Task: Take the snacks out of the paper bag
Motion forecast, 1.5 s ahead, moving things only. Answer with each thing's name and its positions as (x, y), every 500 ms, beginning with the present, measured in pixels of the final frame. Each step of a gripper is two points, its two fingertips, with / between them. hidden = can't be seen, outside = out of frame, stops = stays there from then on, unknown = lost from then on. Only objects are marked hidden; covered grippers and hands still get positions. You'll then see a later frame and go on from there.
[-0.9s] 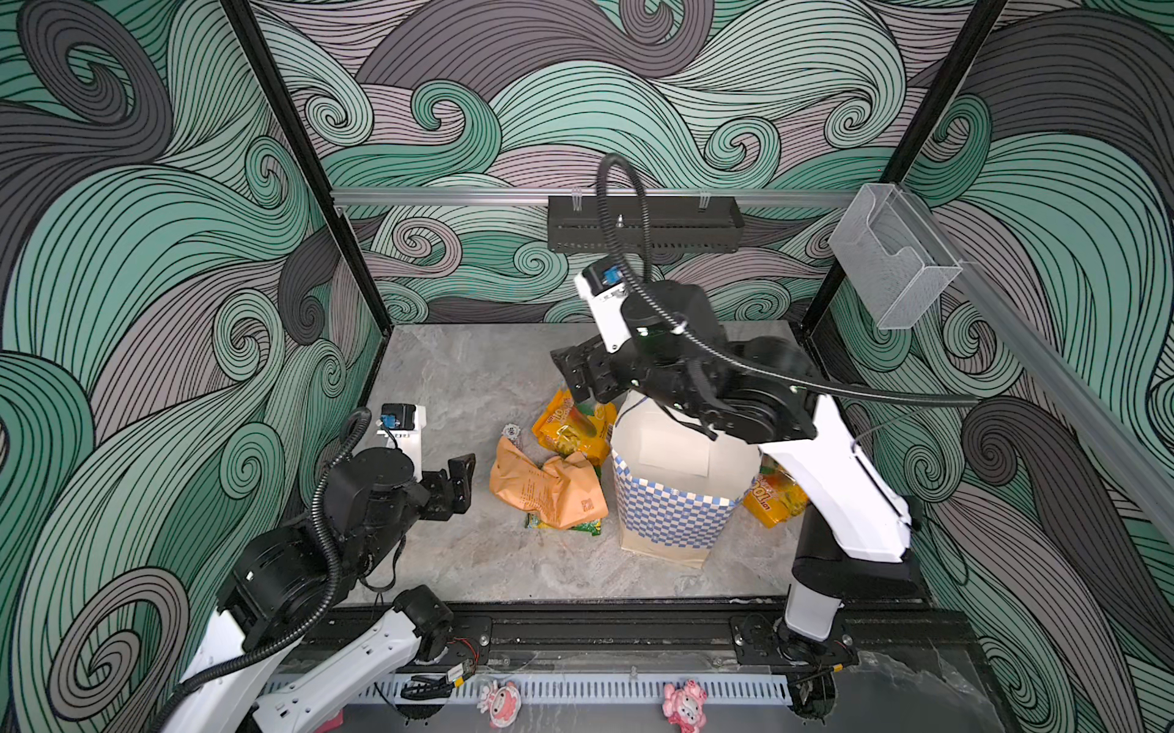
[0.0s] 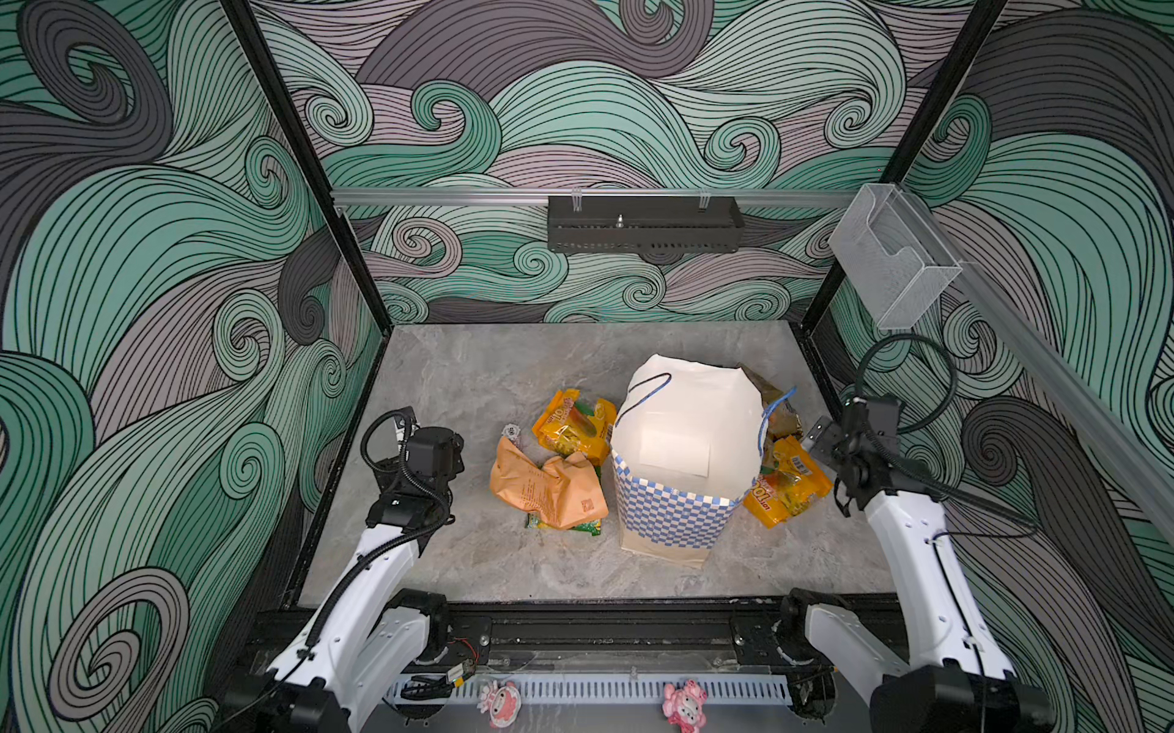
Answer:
orange-yellow snack pouch: (783, 484) (776, 478) (758, 445) hidden
brown snack packet: (765, 403) (761, 396) (748, 379) (748, 377)
robot's left gripper: (388, 462)/(439, 444) (416, 452)/(462, 443) (422, 431)/(466, 424) (424, 427)/(468, 420)
robot's right gripper: (821, 436)/(866, 466) (763, 457)/(811, 472) (740, 422)/(784, 429) (737, 418)/(782, 424)

